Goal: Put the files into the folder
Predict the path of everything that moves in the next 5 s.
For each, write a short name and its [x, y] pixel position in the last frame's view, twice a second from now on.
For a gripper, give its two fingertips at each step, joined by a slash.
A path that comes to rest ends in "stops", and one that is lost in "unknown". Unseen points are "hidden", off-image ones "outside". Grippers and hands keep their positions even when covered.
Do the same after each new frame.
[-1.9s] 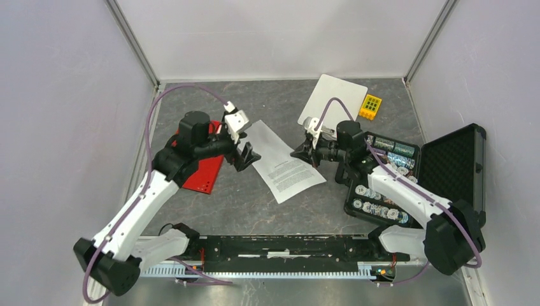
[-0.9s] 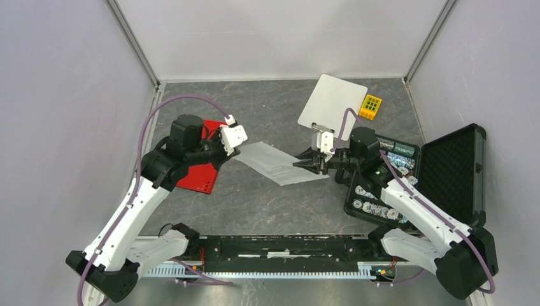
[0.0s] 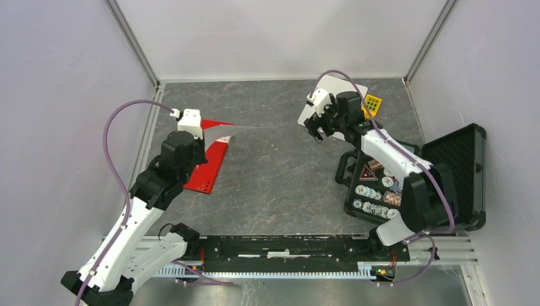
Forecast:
printed paper sheet: [233, 133] [232, 135] [230, 137] [230, 140] [230, 145] [231, 147] [227, 143] [231, 137] [219, 128] [199, 107] [185, 103]
white clipboard: [332, 107] [332, 107] [332, 107] [331, 109] [327, 114] [310, 128] [296, 143] [291, 148] stops
robot's left gripper: [201, 142]/[201, 142] [190, 145]/[190, 145] [193, 145]/[193, 145] [193, 145]/[193, 145] [194, 145]/[194, 145] [194, 145]/[194, 145] [189, 135]/[189, 135] [190, 128]/[190, 128] [181, 114]/[181, 114] [174, 109]/[174, 109] [171, 115]/[171, 115]
robot's right gripper: [310, 131]/[324, 115] [313, 128]/[325, 116] [313, 132]/[323, 121] [317, 133]/[326, 124] [316, 134]/[320, 130] [289, 144]/[292, 142] [275, 162]/[278, 162] [259, 164]/[270, 158] [266, 171]/[273, 157] [260, 176]/[266, 166] [265, 168]/[266, 167]

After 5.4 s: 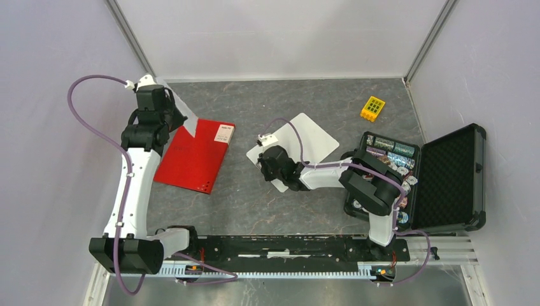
printed paper sheet: [177, 106] [181, 118] [185, 121] [189, 122] [192, 124] [195, 126] [197, 126] [195, 123] [197, 119] [227, 128] [277, 146]
white clipboard: [293, 152] [293, 157] [291, 157] [289, 157] [286, 157] [282, 157] [286, 161] [285, 168] stops
robot's left gripper: [179, 115]/[179, 115] [188, 122]/[188, 122] [189, 122]/[189, 122] [195, 129]/[195, 129] [197, 131]/[197, 131] [198, 130]/[198, 130] [197, 130]/[197, 130] [198, 130]/[198, 130] [200, 126]/[200, 126] [221, 120]/[221, 120] [287, 139]/[287, 139]
robot's right gripper: [263, 169]/[264, 168] [261, 166]/[261, 166] [251, 158]/[259, 157] [256, 160]/[259, 157] [259, 168]/[261, 165] [257, 169]/[257, 169] [259, 170]/[259, 170] [252, 164]/[252, 164] [250, 164]/[253, 165] [269, 140]/[288, 136] [322, 139]/[349, 133]

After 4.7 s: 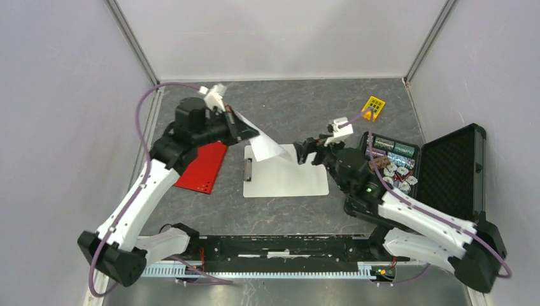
printed paper sheet: [262, 141] [289, 150] [295, 171] [293, 169] stops
robot's left gripper: [257, 132]/[257, 132] [285, 147]/[285, 147] [268, 178]/[268, 178] [260, 174]/[262, 174] [256, 172]/[261, 172] [255, 170]/[260, 170] [253, 172]/[264, 172] [236, 156]/[254, 155] [234, 167]/[251, 167] [239, 167]/[252, 167] [242, 167]/[252, 167]
robot's right gripper: [295, 141]/[319, 134] [324, 142]/[351, 135] [318, 147]/[344, 139] [314, 152]/[339, 142] [309, 155]/[333, 145] [312, 156]/[335, 146] [309, 159]/[331, 148] [301, 165]/[322, 154] [315, 163]/[335, 156] [316, 168]/[335, 162] [316, 168]/[335, 162]

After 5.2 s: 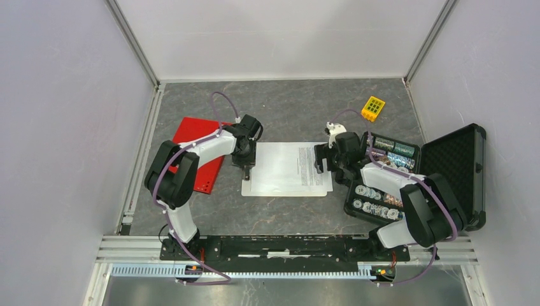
robot's left gripper: [242, 166]/[251, 166] [241, 166]/[251, 166] [242, 165]/[252, 165] [240, 165]/[252, 166] [240, 165]/[253, 166] [241, 171]/[255, 173] [241, 175]/[255, 178] [241, 169]/[257, 172] [236, 163]/[251, 165] stops
robot's right gripper: [316, 164]/[335, 159] [317, 158]/[335, 154] [316, 162]/[331, 158] [316, 162]/[330, 157] [313, 157]/[330, 152] [314, 159]/[330, 153] [316, 162]/[331, 157] [312, 149]/[327, 144] [306, 139]/[321, 134] [304, 141]/[318, 137] [304, 145]/[318, 141]

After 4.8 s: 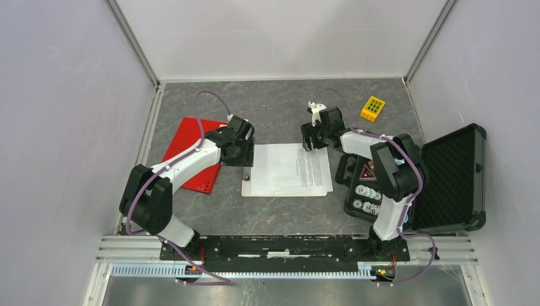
robot's left gripper: [234, 164]/[250, 165] [234, 164]/[250, 164] [234, 164]/[250, 165] [235, 168]/[251, 168] [235, 169]/[251, 169] [234, 168]/[250, 168] [238, 167]/[254, 167] [240, 166]/[254, 166] [240, 166]/[252, 166] [245, 166]/[250, 166] [245, 166]/[250, 166]
robot's right gripper: [304, 145]/[318, 140] [304, 146]/[318, 141] [305, 148]/[319, 143] [309, 147]/[325, 142] [316, 163]/[332, 159] [314, 170]/[330, 166] [313, 173]/[329, 169] [314, 176]/[329, 172] [316, 173]/[332, 169] [315, 171]/[331, 167] [314, 167]/[329, 163]

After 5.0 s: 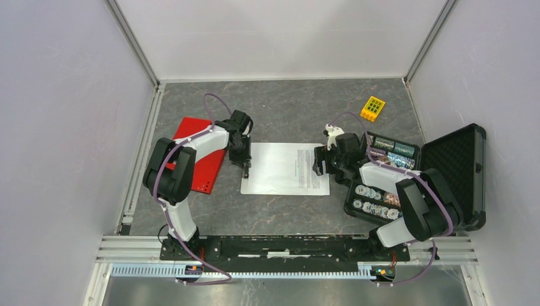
robot's left gripper: [245, 166]/[250, 166] [247, 166]/[251, 166] [248, 167]/[252, 166] [247, 167]/[252, 166] [247, 167]/[252, 166] [247, 167]/[252, 166] [247, 167]/[252, 166] [247, 167]/[252, 166] [243, 161]/[257, 158] [237, 121]/[257, 119] [227, 151]/[245, 154]
robot's right gripper: [314, 168]/[329, 163] [313, 165]/[328, 161] [313, 164]/[328, 160] [311, 168]/[326, 163] [310, 167]/[325, 162] [309, 166]/[325, 160] [309, 165]/[325, 159] [309, 164]/[325, 158] [310, 163]/[329, 156] [316, 132]/[340, 124] [334, 156]/[358, 148]

